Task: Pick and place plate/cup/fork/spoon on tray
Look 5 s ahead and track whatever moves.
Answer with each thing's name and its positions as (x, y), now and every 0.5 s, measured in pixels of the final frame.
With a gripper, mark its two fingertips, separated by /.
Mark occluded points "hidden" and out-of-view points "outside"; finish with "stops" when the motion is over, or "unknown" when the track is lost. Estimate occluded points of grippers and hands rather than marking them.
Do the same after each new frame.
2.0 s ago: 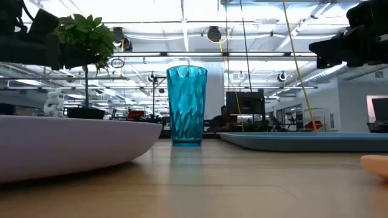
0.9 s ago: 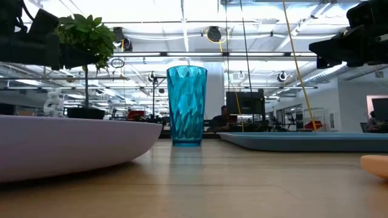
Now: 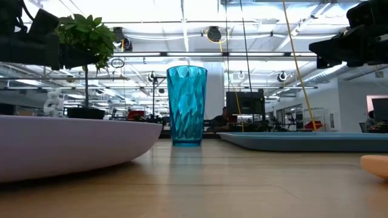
robot's left gripper: (101, 60)/(101, 60) (101, 60)/(101, 60) (100, 47)/(101, 46) (99, 42)/(100, 41) (93, 23)/(94, 22) outside outside outside outside outside (190, 40)/(189, 39)
robot's right gripper: (313, 62)/(313, 62) (313, 62)/(313, 62) (313, 62)/(313, 62) (313, 62)/(313, 62) (313, 61)/(313, 61) (312, 57)/(312, 57) (306, 44)/(306, 44) outside (269, 10)/(269, 10) (263, 32)/(263, 32) (272, 38)/(272, 38)

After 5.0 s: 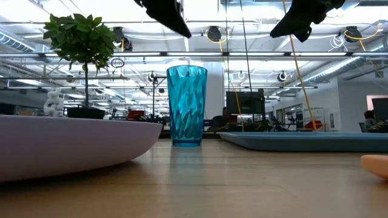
teal faceted plastic cup: (187, 105) (187, 105) (186, 104) (202, 88) (220, 50) (232, 42) (234, 72) (228, 100) (228, 110) stops
robot's left gripper: (190, 40)/(189, 39) (185, 64)/(178, 63) (184, 77)/(179, 77) (190, 67)/(189, 68) (212, 26)/(212, 26) (221, 21)/(221, 21) (230, 62)/(230, 62) (226, 88)/(225, 88) (225, 96)/(224, 97) (230, 94)/(230, 95) (231, 93)/(231, 94)
robot's right gripper: (272, 38)/(272, 38) (270, 37)/(270, 37) (268, 31)/(268, 31) (267, 21)/(267, 21) (275, 4)/(275, 4) outside outside (290, 3)/(290, 3) stops

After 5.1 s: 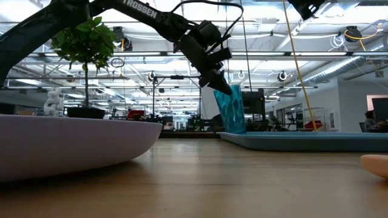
lavender plate: (53, 147) (53, 147) (53, 147) (53, 147) (53, 147) (53, 147) (53, 147) (52, 147) (71, 135) (96, 121) (120, 107)
robot's left gripper: (231, 93)/(231, 94) (229, 93)/(229, 95) (232, 90)/(231, 93) (230, 63)/(230, 65) (193, 34)/(189, 31) (124, 55)/(117, 54) (102, 81)/(100, 81) (113, 83)/(110, 83) (116, 83)/(115, 83) (117, 83)/(115, 83) (132, 68)/(132, 68)
robot's right gripper: (290, 3)/(290, 3) (290, 3)/(290, 3) (291, 4)/(291, 4) (291, 6)/(291, 6) (268, 13)/(268, 13) (223, 29)/(223, 29) (180, 54)/(168, 58) (124, 115)/(111, 108) (138, 172)/(128, 162) (136, 162)/(136, 161) (182, 98)/(182, 98)

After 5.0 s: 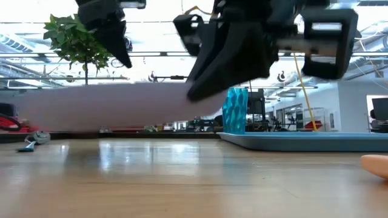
lavender plate: (120, 107) (190, 89) (261, 71) (296, 107) (302, 124) (296, 128) (291, 129) (290, 133) stops
robot's left gripper: (132, 68)/(132, 68) (141, 65)/(142, 66) (161, 59)/(163, 60) (176, 53)/(179, 54) (175, 55)/(178, 56) (178, 54)/(180, 55) (179, 52)/(182, 53) (179, 52)/(182, 53) (182, 45)/(186, 42) outside outside
robot's right gripper: (182, 98)/(182, 98) (232, 57)/(232, 57) (286, 62)/(286, 62) (313, 99)/(313, 99) (307, 123)/(306, 123) (295, 126)/(295, 126) (289, 127)/(289, 127) (282, 125)/(281, 124) (308, 82)/(298, 90) outside/(380, 116) outside

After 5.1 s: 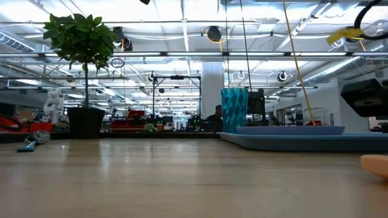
orange-handled utensil: (381, 167) (380, 167) hidden (340, 56) (270, 68) (245, 67) (244, 67) (242, 68) (232, 53) (219, 34) (237, 25)
robot's left gripper: outside outside outside outside (217, 6)/outside (227, 49)/(236, 42) (247, 70)/(262, 56) (251, 74)/(255, 70) (240, 73)/(242, 71) (225, 38)/(227, 36) (251, 18)/(254, 16)
robot's right gripper: outside outside outside (353, 86)/(350, 85) (283, 79)/(283, 78) (259, 69)/(258, 68) (259, 70)/(258, 69) (259, 70)/(258, 69) (257, 59)/(255, 51) (246, 32)/(247, 31) (242, 31)/(244, 37)

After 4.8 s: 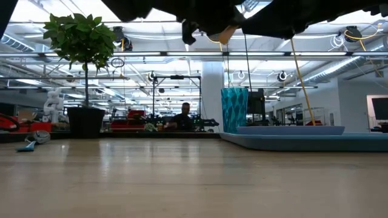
orange-handled utensil: (235, 24) (239, 27) (242, 24) (247, 14) (249, 6) (257, 11) (272, 21) (286, 31) (298, 32) (306, 26) (315, 21)
robot's left gripper: (243, 23)/(246, 21) (254, 17)/(257, 14) (255, 11)/(258, 8) outside outside outside outside outside outside outside outside
robot's right gripper: (242, 31)/(244, 36) (241, 29)/(243, 38) (244, 26)/(246, 37) (245, 16)/(244, 29) (243, 3)/(241, 9) (248, 10)/(248, 12) (265, 25)/(263, 27) (291, 44)/(286, 48) (294, 55)/(289, 59) (309, 42)/(302, 47) (312, 39)/(305, 43)

